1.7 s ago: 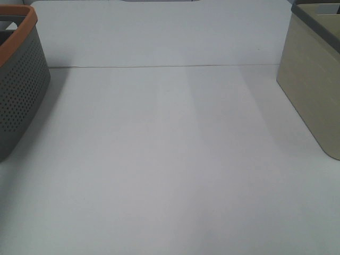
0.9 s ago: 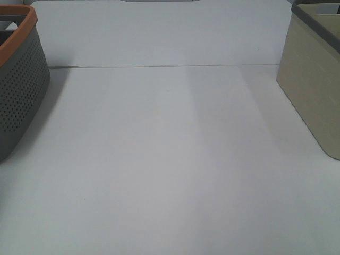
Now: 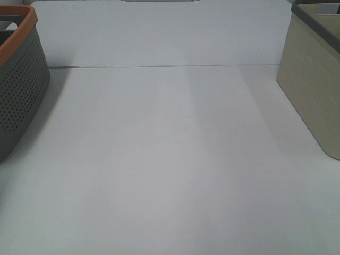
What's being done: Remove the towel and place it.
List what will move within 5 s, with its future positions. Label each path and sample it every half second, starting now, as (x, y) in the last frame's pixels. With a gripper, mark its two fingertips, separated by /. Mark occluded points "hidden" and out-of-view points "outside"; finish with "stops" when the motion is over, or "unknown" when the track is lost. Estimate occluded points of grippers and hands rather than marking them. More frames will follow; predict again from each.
dark grey towel: (4, 37) (4, 37) (4, 37) (4, 37) (4, 37) (4, 37) hidden hidden hidden (1, 35) (52, 31)

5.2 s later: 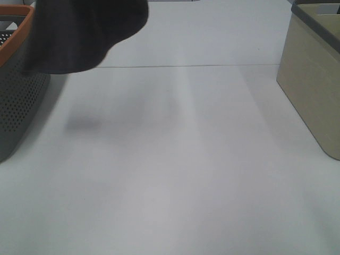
dark grey towel: (82, 29) (173, 52) (164, 72) (193, 80) (173, 72) (177, 73) (170, 73) (155, 76) (151, 77) (159, 74) (166, 71)
right gripper: outside (296, 67)/(297, 61) (263, 47)/(265, 42) (253, 33)/(255, 27) (206, 50)/(207, 45) (153, 66)/(161, 62) (145, 79)/(167, 61) (136, 99)/(160, 85) (137, 109)/(156, 98) (149, 107)/(166, 92) (160, 104)/(174, 85)

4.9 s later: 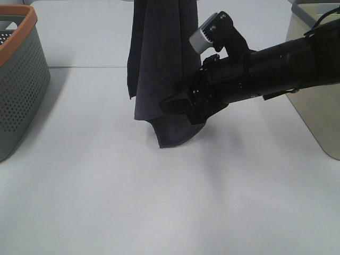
dark grey towel: (166, 71) (163, 72) (160, 73) (162, 75) (166, 76) (166, 76) (166, 76) (175, 77) (173, 68) (165, 53) (156, 38)
right gripper: (160, 106)/(174, 87) (157, 91)/(173, 72) (154, 76)/(172, 57) (148, 101)/(170, 80) (150, 107)/(169, 91) (153, 107)/(170, 95) (156, 110)/(166, 103) (198, 87)/(200, 82) (214, 59)/(213, 55) (209, 33)/(208, 30) (205, 7)/(203, 4)

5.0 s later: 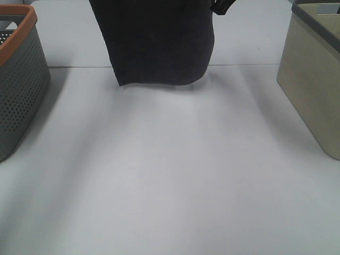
dark grey towel: (156, 38) (158, 35) (165, 36) (164, 36) (156, 43) (165, 80) (166, 112) (168, 125) (164, 137) (159, 150) (159, 150)
left gripper: outside outside outside outside outside (106, 63)/(109, 61) (100, 98)/(103, 97) (76, 123)/(79, 122) (66, 135)/(71, 132) (73, 132)/(79, 127) (70, 76)/(85, 74)
right gripper: (205, 7)/(203, 4) outside outside outside (204, 26)/(202, 23) (215, 83)/(215, 81) (225, 123)/(228, 123) (225, 151)/(230, 152) (219, 160)/(233, 160) (213, 158)/(242, 157) (215, 94)/(250, 97)

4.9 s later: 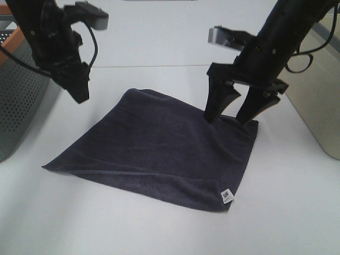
left gripper: (80, 103)/(86, 98) (47, 10)/(81, 16) outside outside outside outside outside outside outside outside outside
right gripper: (209, 122)/(241, 123) (237, 24)/(279, 27) (288, 1)/(336, 7) outside outside outside outside outside outside outside outside

